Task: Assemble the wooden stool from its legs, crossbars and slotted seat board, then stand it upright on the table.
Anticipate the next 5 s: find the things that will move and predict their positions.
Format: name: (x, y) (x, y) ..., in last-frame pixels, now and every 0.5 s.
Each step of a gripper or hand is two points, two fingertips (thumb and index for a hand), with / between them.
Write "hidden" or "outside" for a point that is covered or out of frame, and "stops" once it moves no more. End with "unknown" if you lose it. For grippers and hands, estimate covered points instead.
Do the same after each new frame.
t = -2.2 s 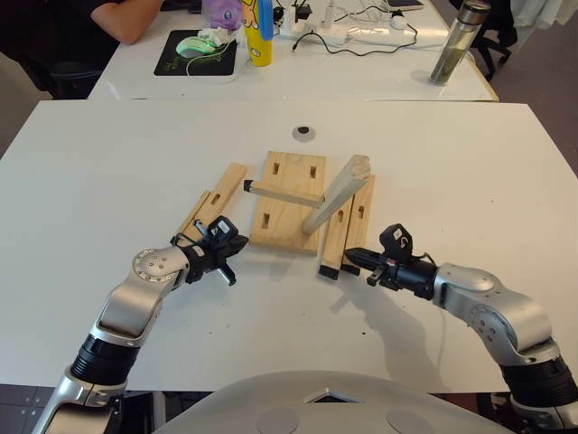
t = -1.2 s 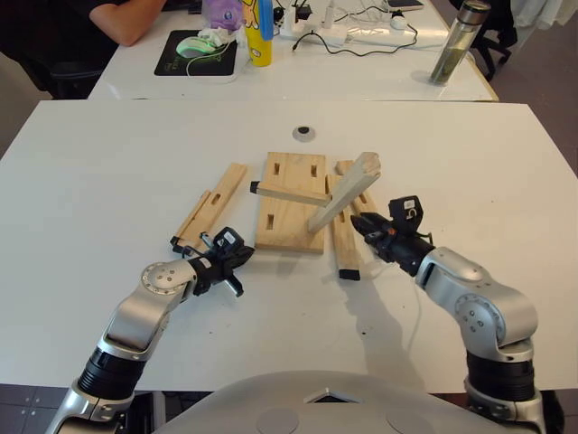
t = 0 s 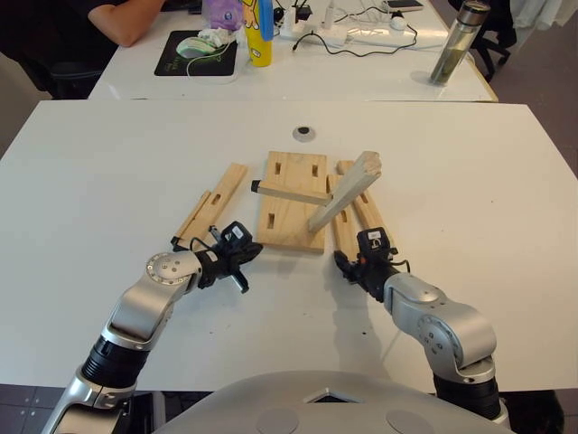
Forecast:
slotted wooden seat board: (294, 201) (281, 194) stops
wooden stool leg: (345, 191) (335, 177) (335, 177) (335, 177) (335, 177) (335, 177) (335, 177) (335, 177) (335, 177) (335, 177) (338, 170)
wooden stool leg: (344, 226) (351, 196) (398, 51) (357, 59) (299, 97) (288, 131) (284, 149) (284, 151) (284, 173) (227, 192) (206, 187)
black-tipped wooden crossbar: (292, 193) (284, 186) (284, 186) (284, 186) (284, 186) (284, 186) (284, 186) (284, 186) (284, 186) (284, 186) (288, 181)
left gripper: (263, 247)/(261, 245) (265, 246)/(263, 244) (272, 200)/(266, 190) (273, 138)/(266, 117) (270, 125)/(266, 100) (271, 133)/(261, 114) (270, 136)/(258, 122) (272, 139)/(260, 127) (268, 159)/(256, 146) (216, 183)/(205, 171) (192, 177)/(184, 167)
right gripper: (335, 252)/(360, 248) (350, 226)/(369, 222) (383, 88)/(417, 84) (374, 115)/(400, 93) (361, 197)/(374, 164) (359, 217)/(369, 182) (357, 228)/(365, 193) (359, 226)/(366, 192) (370, 229)/(357, 192) (331, 238)/(347, 210) (318, 238)/(342, 214)

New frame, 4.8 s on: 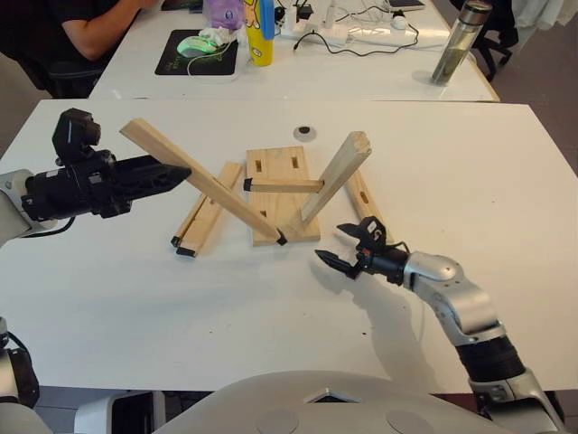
slotted wooden seat board: (281, 194) (283, 186) (283, 186) (282, 185) (282, 184) (284, 183) (286, 182) (290, 183) (295, 182) stops
wooden stool leg: (335, 177) (342, 158) (342, 158) (341, 156) (341, 155) (342, 156) (343, 158) (345, 160) (349, 158) stops
wooden stool leg: (205, 182) (207, 194) (195, 172) (204, 164) (213, 159) (228, 162) (243, 165) (253, 169) (260, 168) (264, 166) (265, 165)
black-tipped wooden crossbar: (284, 186) (294, 173) (294, 173) (293, 171) (292, 169) (293, 169) (294, 169) (298, 171) (304, 169) stops
left gripper: (191, 171)/(182, 161) (193, 185)/(185, 175) (186, 166)/(178, 158) (196, 159)/(187, 150) (208, 155)/(199, 143) (226, 162)/(218, 144) (244, 168)/(236, 144) (256, 175)/(249, 150) (265, 175)/(259, 153) (270, 172)/(263, 151) (270, 171)/(264, 150)
right gripper: (315, 250)/(337, 226) (323, 219)/(349, 196) (320, 237)/(338, 222) (309, 223)/(319, 215) (300, 212)/(304, 209) (299, 212)/(302, 209) (297, 212)/(300, 210) (296, 215)/(299, 211) (288, 211)/(291, 208) (281, 166)/(285, 163) (294, 158)/(298, 155)
person's hand: outside outside outside outside (185, 2)/(190, 7) (187, 3)/(191, 8) (188, 3)/(193, 9) (194, 6)/(199, 13) (198, 11)/(202, 18) stops

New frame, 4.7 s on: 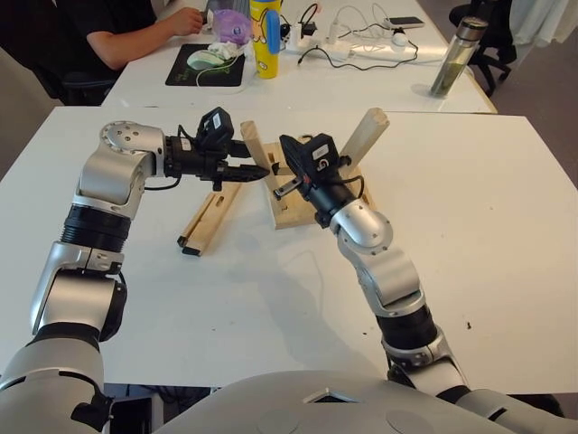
slotted wooden seat board: (299, 182) (299, 182) (302, 181) (305, 189) (307, 200) (307, 204) (304, 204) (301, 205) (299, 205) stops
wooden stool leg: (352, 156) (352, 156) (356, 156) (363, 165) (369, 175) (371, 179) (368, 180) (364, 180) stops
wooden stool leg: (265, 165) (265, 165) (269, 163) (273, 172) (275, 185) (278, 193) (277, 196) (273, 197) (269, 198) stops
black-tipped wooden crossbar: (307, 167) (307, 168) (311, 168) (316, 177) (319, 189) (320, 196) (318, 197) (315, 198) (312, 198) stops
left gripper: (270, 172)/(264, 151) (270, 171)/(264, 150) (273, 169)/(267, 148) (278, 179)/(271, 159) (281, 193)/(274, 173) (285, 203)/(277, 183) (286, 215)/(277, 193) (293, 183)/(285, 165) (308, 122)/(302, 111) (322, 61)/(318, 56) (326, 122)/(323, 118)
right gripper: (280, 137)/(284, 135) (303, 172)/(307, 169) (317, 197)/(320, 194) (314, 207)/(317, 204) (312, 218)/(316, 215) (312, 222)/(315, 220) (309, 222)/(312, 220) (306, 223)/(310, 220) stops
person's hand: (199, 13)/(203, 19) (198, 12)/(202, 18) (198, 11)/(202, 18) (196, 13)/(201, 19) (195, 14)/(199, 20) (194, 14)/(199, 21) (191, 15)/(195, 21) (185, 15)/(190, 21) (180, 13)/(185, 20) (174, 12)/(180, 18) (171, 16)/(177, 23)

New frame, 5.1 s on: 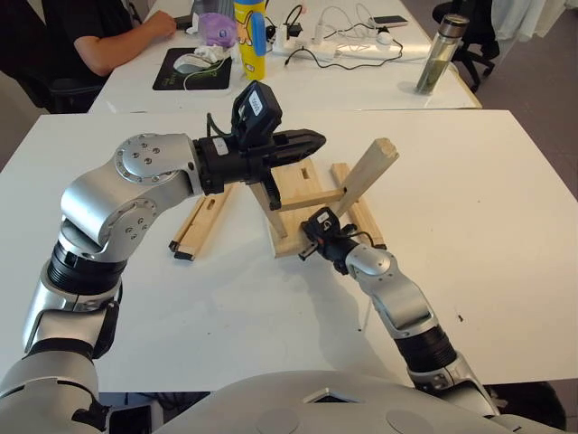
slotted wooden seat board: (296, 205) (292, 205) (294, 204) (296, 192) (299, 182) (300, 179) (299, 180) (297, 181) (296, 181) (295, 183) (294, 186)
wooden stool leg: (360, 182) (356, 180) (363, 183) (360, 170) (359, 159) (359, 156) (357, 156) (354, 157) (353, 159) (334, 166) (303, 175)
wooden stool leg: (266, 199) (260, 199) (259, 199) (264, 183) (268, 170) (268, 165) (267, 165) (264, 167) (261, 167) (252, 160) (238, 147)
black-tipped wooden crossbar: (309, 200) (305, 199) (308, 203) (310, 186) (311, 173) (312, 169) (310, 169) (307, 171) (304, 172) (290, 170) (268, 166)
left gripper: (326, 140)/(323, 136) (264, 0)/(258, 0) (172, 114)/(169, 114) (199, 144)/(195, 144) (221, 162)/(217, 162) (221, 142)/(218, 142) (210, 133)/(207, 133) (212, 154)/(209, 153) (222, 187)/(220, 186) (233, 203)/(230, 201) (242, 206)/(240, 204)
right gripper: (302, 224)/(305, 222) (296, 224)/(300, 222) (303, 212)/(307, 209) (298, 223)/(301, 220) (301, 228)/(304, 226) (353, 178)/(357, 176) (400, 126)/(404, 125) (379, 150)/(384, 148) (362, 166)/(367, 162) (337, 175)/(342, 171) (308, 180)/(311, 176)
person's hand: (171, 17)/(176, 24) (162, 18)/(167, 24) (178, 1)/(182, 5) (180, 0)/(186, 4) (182, 0)/(188, 3) (179, 1)/(184, 5) (172, 2)/(177, 7) stops

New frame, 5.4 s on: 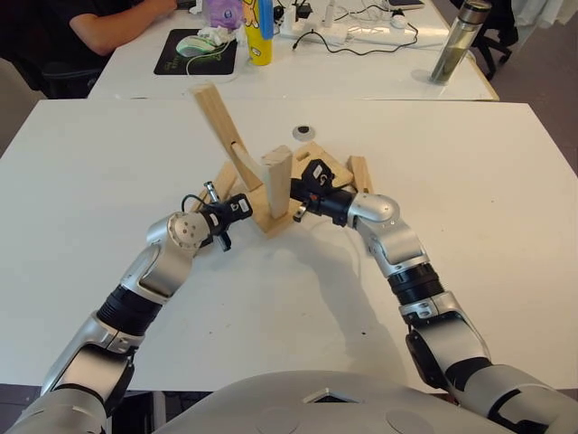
slotted wooden seat board: (294, 188) (302, 195) (297, 198) (292, 207) (295, 218) (298, 220) stops
wooden stool leg: (278, 183) (256, 184) (245, 180) (230, 163) (248, 137) (252, 135) (259, 133) stops
wooden stool leg: (227, 137) (240, 127) (244, 125) (269, 120) (326, 125) (332, 128) (340, 132) stops
black-tipped wooden crossbar: (250, 163) (251, 151) (248, 152) (255, 149) (287, 140) (292, 141) (299, 142) stops
left gripper: (250, 209)/(248, 206) (211, 182)/(210, 179) (234, 216)/(232, 213) (250, 246)/(248, 244) (255, 222)/(254, 219) (263, 215)/(261, 213) (258, 201)/(256, 198) (220, 175)/(217, 174) (197, 210)/(191, 206) (196, 221)/(184, 216) (199, 214)/(189, 209)
right gripper: (284, 184)/(286, 181) (294, 165)/(296, 162) (346, 194)/(348, 192) (333, 224)/(335, 221) (310, 249)/(312, 247) (334, 210)/(336, 207) (332, 222)/(334, 220) (342, 195)/(344, 192) (336, 206)/(338, 203) (336, 207)/(338, 204) (331, 202)/(333, 199)

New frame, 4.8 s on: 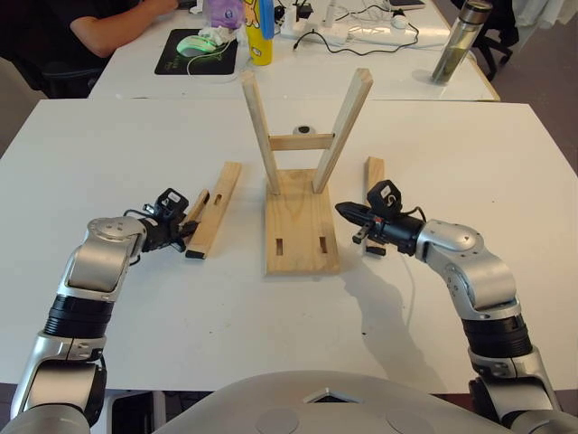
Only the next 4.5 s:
black-tipped wooden crossbar: (192, 217) (195, 196) (238, 171) (270, 189) (289, 200) (298, 206) (324, 201) (400, 160) (407, 170) (409, 177)
left gripper: (198, 224)/(188, 219) (201, 200)/(191, 193) (244, 183)/(233, 175) (278, 201)/(267, 192) (280, 187)/(271, 180) (261, 153)/(256, 148) (252, 128)/(248, 125) (277, 144)/(271, 138) (286, 149)/(280, 144) (290, 150)/(284, 145)
right gripper: (335, 207)/(337, 204) (325, 193)/(328, 190) (320, 153)/(327, 147) (306, 149)/(317, 145) (302, 157)/(315, 152) (306, 172)/(318, 165) (330, 175)/(342, 167) (416, 137)/(430, 135) (425, 151)/(438, 150) (428, 159)/(440, 159)

